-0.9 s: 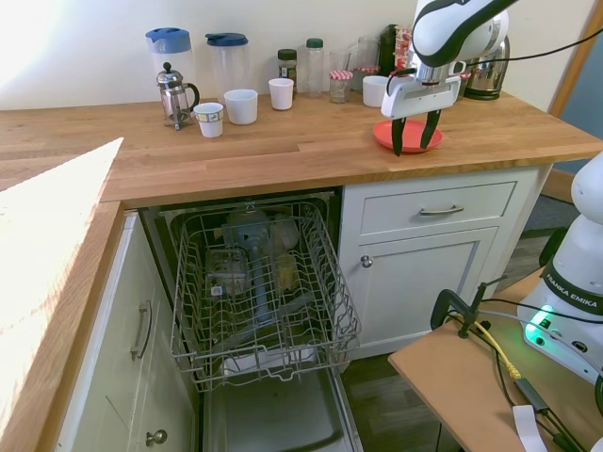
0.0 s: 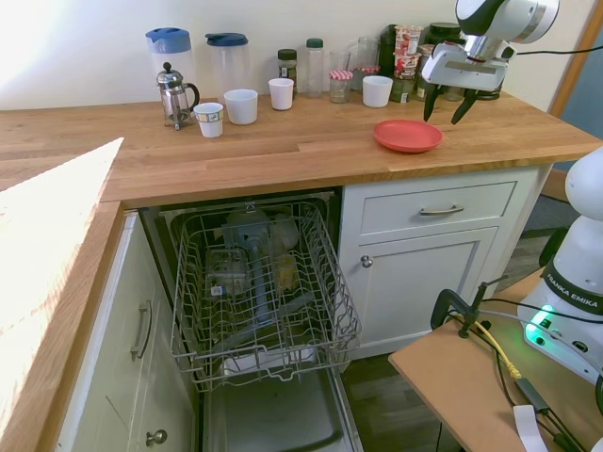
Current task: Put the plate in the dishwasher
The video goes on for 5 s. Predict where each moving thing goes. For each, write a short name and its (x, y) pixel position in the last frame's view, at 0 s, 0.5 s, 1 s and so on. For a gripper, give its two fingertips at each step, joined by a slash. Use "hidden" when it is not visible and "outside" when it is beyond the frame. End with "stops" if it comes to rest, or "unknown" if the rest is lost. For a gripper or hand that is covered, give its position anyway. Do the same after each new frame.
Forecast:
red plate: (408, 136) (408, 136) (408, 136) (403, 136) (399, 137) (395, 137) (383, 102) (336, 73) (279, 145) (247, 217) (241, 267)
gripper: (454, 120)/(427, 119) (449, 129)/(423, 125) (442, 138)/(419, 130) (439, 139)/(419, 131) (429, 139)/(422, 136) (423, 136)/(423, 136) (419, 93)/(419, 93) (355, 35)/(355, 35) (284, 93)/(283, 93) (235, 181)/(235, 181) (233, 251)/(233, 251)

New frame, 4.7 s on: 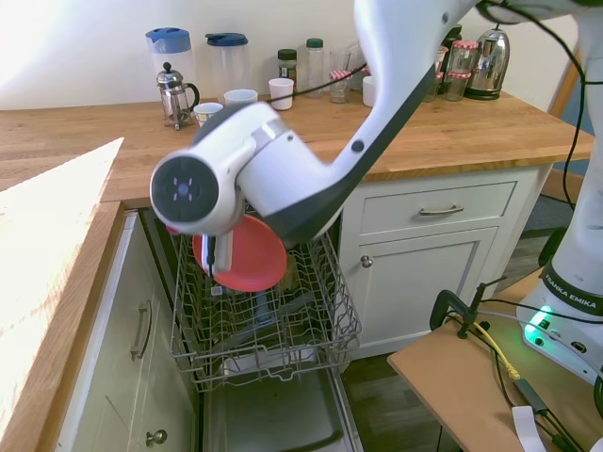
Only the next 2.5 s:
red plate: (239, 251) (243, 281) (247, 310) (256, 322) (254, 321) (240, 335)
gripper: (232, 220)/(232, 220) (233, 264)/(233, 265) (233, 286)/(233, 287) (238, 295)/(238, 295) (227, 287)/(225, 292) (220, 260)/(212, 279)

